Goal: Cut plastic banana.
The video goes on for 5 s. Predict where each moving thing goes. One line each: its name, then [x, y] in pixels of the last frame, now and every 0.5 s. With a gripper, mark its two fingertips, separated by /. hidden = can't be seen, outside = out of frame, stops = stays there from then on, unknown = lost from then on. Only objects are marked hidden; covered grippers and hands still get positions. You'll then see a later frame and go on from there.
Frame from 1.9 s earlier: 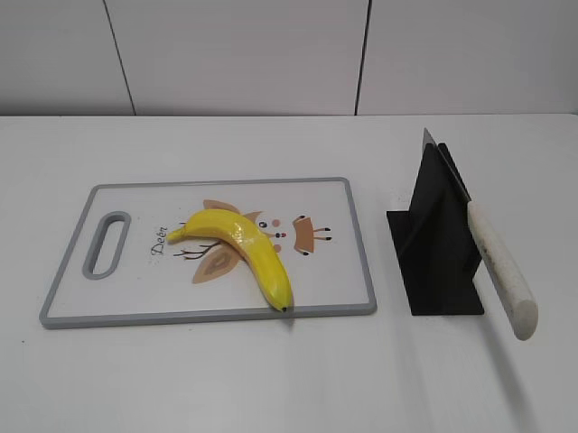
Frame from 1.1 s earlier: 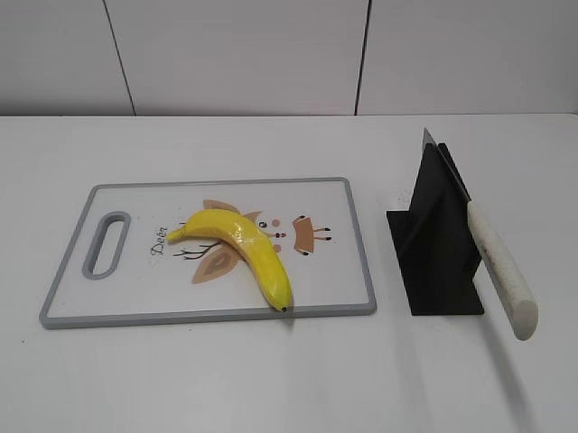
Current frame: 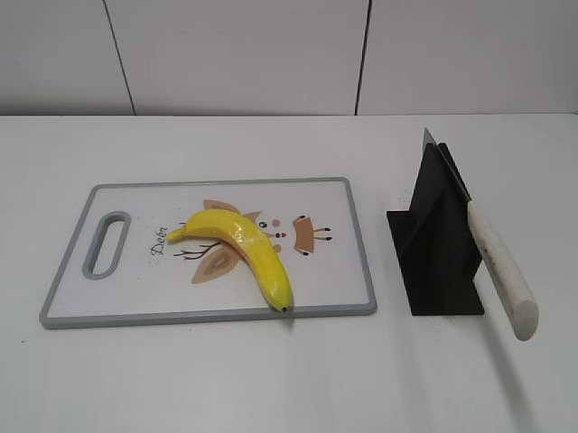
white-handled knife: [475, 226] [475, 226] [475, 226] [475, 226] [480, 226] [491, 206] [498, 131] [501, 64] [454, 58] [378, 77] [303, 120]
robot's left gripper: outside outside outside outside outside outside outside outside outside outside [66, 39]/[75, 93]
robot's right gripper: outside outside [541, 270]/outside [458, 295]/[517, 286] [480, 305]/[499, 303] [493, 270]/[514, 269] [510, 177]/[531, 175] [518, 73]/[540, 73] [511, 77]/[528, 70] [449, 70]/[457, 57] [365, 130]/[364, 117]

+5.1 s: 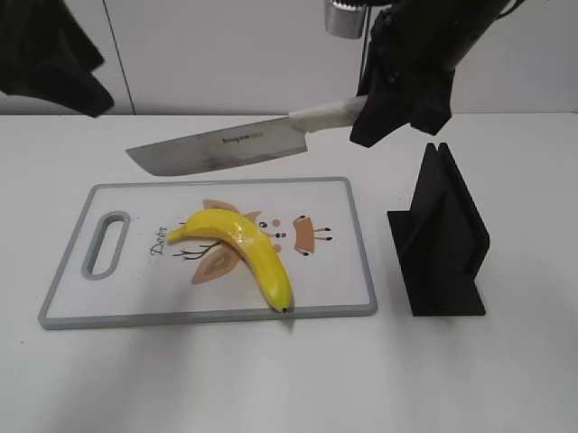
white-handled knife: [291, 132] [280, 140] [276, 156] [279, 176] [283, 203] [285, 196] [284, 155] [285, 133] [298, 131] [323, 101] [357, 84]
robot's left gripper: [99, 55]/[101, 111] [161, 143]/[150, 191] [168, 160]/[167, 167] [179, 177]/[179, 178] [206, 242]/[206, 242] [207, 230]/[207, 231] [181, 170]/[181, 170] [177, 149]/[176, 162] [174, 67]/[175, 126] [45, 38]/[93, 70] outside/[1, 98]
robot's right gripper: [356, 139]/[355, 126] [336, 156]/[335, 144] [326, 155]/[325, 143] [340, 178]/[340, 167] [345, 243]/[344, 232] [349, 224]/[349, 212] [351, 162]/[350, 150] [351, 151]/[350, 139] [355, 146]/[355, 136] [359, 113]/[366, 105] [365, 80]/[379, 77]

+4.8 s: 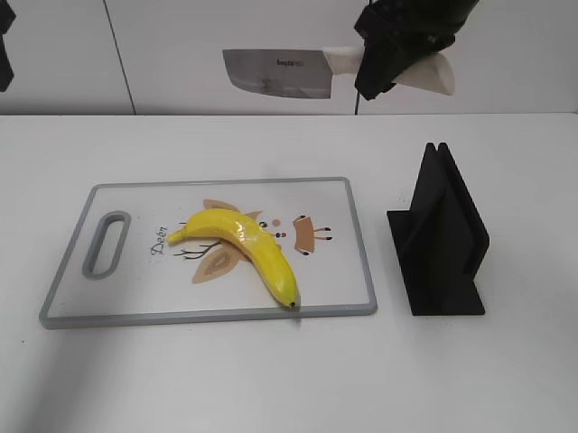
white-handled knife: [338, 72] [387, 101] [455, 118] [500, 148] [499, 173] [486, 194] [471, 213] stops
robot's left gripper: outside/[11, 84] outside outside outside stops
robot's right gripper: [362, 92]/[373, 87] [403, 122]/[418, 120] [450, 184]/[467, 185] [503, 174]/[523, 176] [502, 210]/[521, 212] [489, 229]/[508, 230] [474, 233]/[518, 235] [500, 227]/[572, 215] outside outside outside

